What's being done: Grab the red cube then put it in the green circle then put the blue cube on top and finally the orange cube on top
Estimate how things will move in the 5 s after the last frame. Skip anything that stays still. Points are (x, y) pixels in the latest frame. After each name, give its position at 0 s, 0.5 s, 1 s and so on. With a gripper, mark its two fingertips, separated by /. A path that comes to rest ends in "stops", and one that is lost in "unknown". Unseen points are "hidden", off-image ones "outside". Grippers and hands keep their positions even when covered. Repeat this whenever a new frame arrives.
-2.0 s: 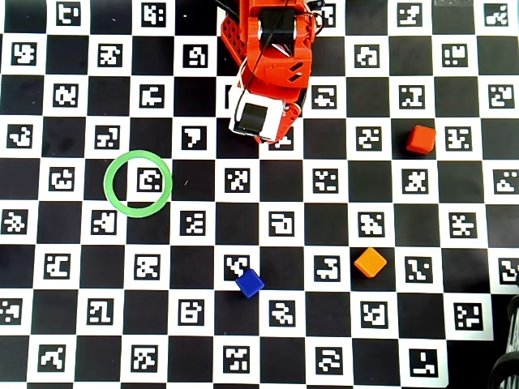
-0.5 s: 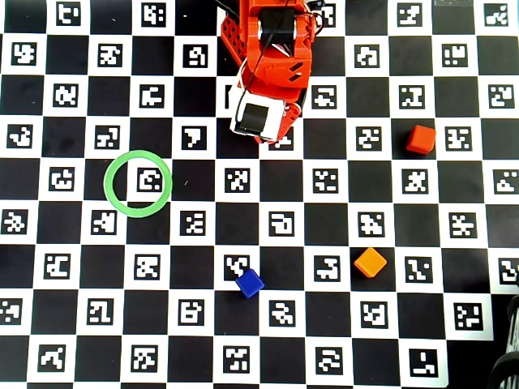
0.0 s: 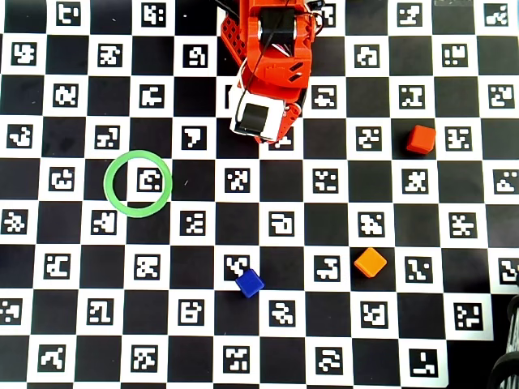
red robot gripper: (263, 141)/(260, 136) (263, 141)/(260, 136) (263, 141)/(260, 136) (302, 138)/(289, 124) (382, 151)/(364, 118) (425, 160)/(418, 118) (447, 164)/(443, 119) (443, 173)/(439, 123) (432, 184)/(429, 129) (424, 185)/(427, 129) (416, 186)/(424, 129)

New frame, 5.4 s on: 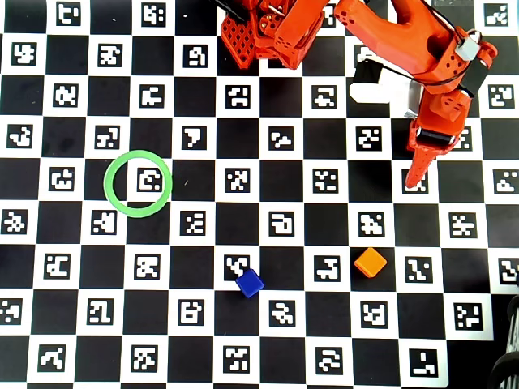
red robot gripper: (410, 186)/(423, 130) (415, 153)/(423, 130) (408, 165)/(413, 141) (302, 195)/(298, 170) (176, 192)/(176, 166) (141, 190)/(139, 164) (137, 197)/(135, 172) (137, 195)/(135, 170) (137, 194)/(135, 169) (135, 202)/(135, 169) (135, 202)/(135, 167)

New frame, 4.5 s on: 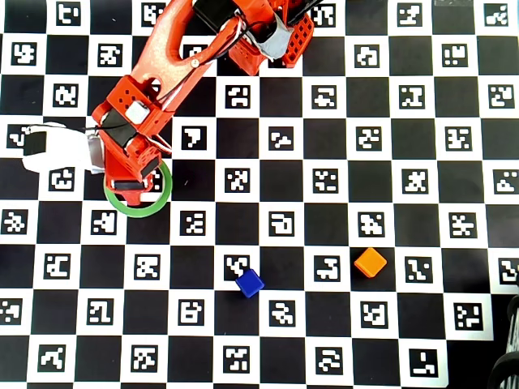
red robot gripper: (135, 202)/(135, 169) (135, 202)/(135, 167) (173, 235)/(173, 190) (211, 268)/(211, 214) (243, 296)/(242, 235) (251, 308)/(246, 249) (260, 320)/(250, 263) (269, 328)/(251, 272) (279, 332)/(249, 273) (285, 328)/(247, 271) (266, 307)/(244, 273)

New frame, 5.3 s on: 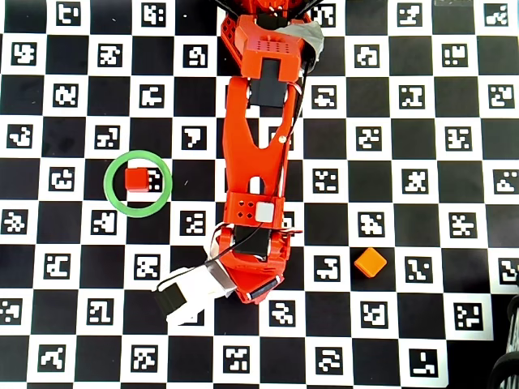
red robot gripper: (255, 295)/(242, 273) (245, 271)/(236, 247) (192, 228)/(187, 202) (151, 199)/(149, 173) (138, 187)/(137, 160) (138, 190)/(136, 164) (137, 188)/(136, 161) (138, 187)/(136, 160) (138, 191)/(136, 160) (140, 209)/(138, 158) (223, 232)/(220, 179)

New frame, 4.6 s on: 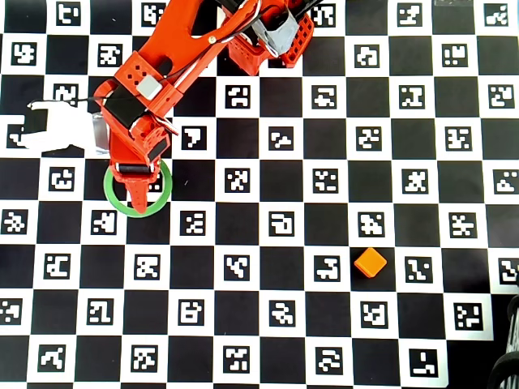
red robot gripper: (141, 213)/(138, 157) (244, 237)/(241, 185) (346, 260)/(344, 212) (384, 288)/(380, 240) (384, 300)/(378, 254) (388, 305)/(371, 259) (399, 308)/(367, 260) (405, 301)/(362, 256) (379, 271)/(361, 253) (356, 262)/(341, 241) (190, 214)/(185, 187)

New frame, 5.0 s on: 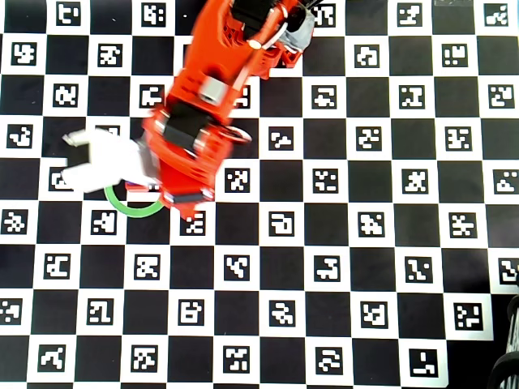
red robot gripper: (190, 214)/(185, 187) (140, 183)/(139, 156) (136, 181)/(135, 154) (135, 182)/(134, 155) (133, 183)/(133, 155) (132, 186)/(132, 155) (134, 193)/(132, 153) (137, 202)/(134, 151) (197, 206)/(196, 174) (258, 203)/(257, 191) (262, 175)/(260, 167)

